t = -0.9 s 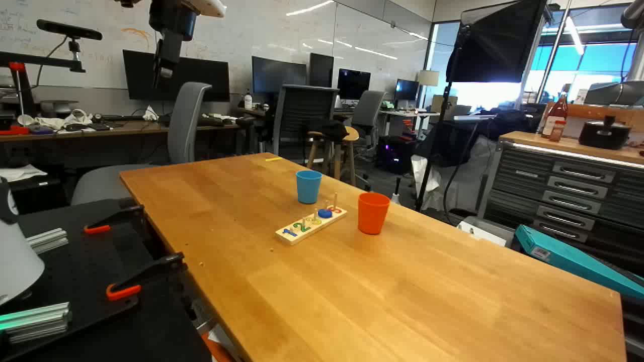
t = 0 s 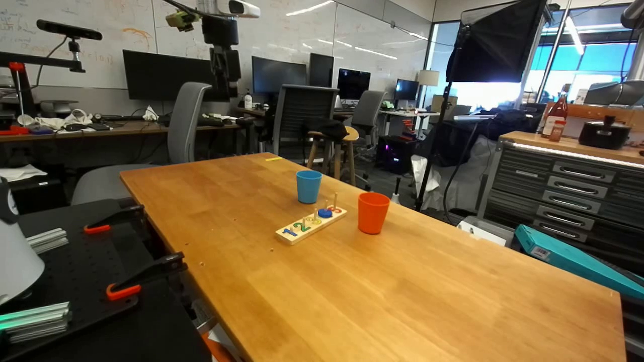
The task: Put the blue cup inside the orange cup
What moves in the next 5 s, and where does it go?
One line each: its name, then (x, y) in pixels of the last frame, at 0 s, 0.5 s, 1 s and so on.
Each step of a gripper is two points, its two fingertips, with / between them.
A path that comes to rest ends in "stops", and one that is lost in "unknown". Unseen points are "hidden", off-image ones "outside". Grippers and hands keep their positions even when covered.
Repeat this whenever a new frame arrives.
blue cup: (309, 187) (309, 187) (309, 187) (309, 187) (309, 187) (309, 187) (304, 186) (310, 185) (337, 151) (367, 136) (382, 147)
gripper: (234, 97)/(223, 92) (282, 117)/(268, 109) (308, 146)/(293, 140) (313, 161)/(299, 155) (318, 170)/(303, 166) (307, 176)/(294, 172) (300, 180)/(295, 178) (306, 177)/(305, 176) (332, 145)/(331, 145) (366, 125)/(365, 125) (382, 139)/(381, 139)

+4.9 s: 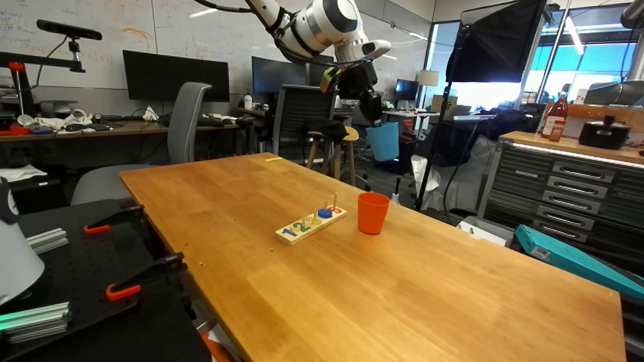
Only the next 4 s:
blue cup: (384, 142) (377, 163) (376, 169) (377, 172) (377, 190) (375, 204) stops
gripper: (381, 134)/(381, 134) (375, 156)/(375, 157) (372, 169)/(371, 169) (374, 165)/(374, 165) (374, 167)/(373, 166) (373, 164)/(367, 162) (335, 125)/(330, 122) (329, 89)/(317, 86) (342, 74)/(322, 71)

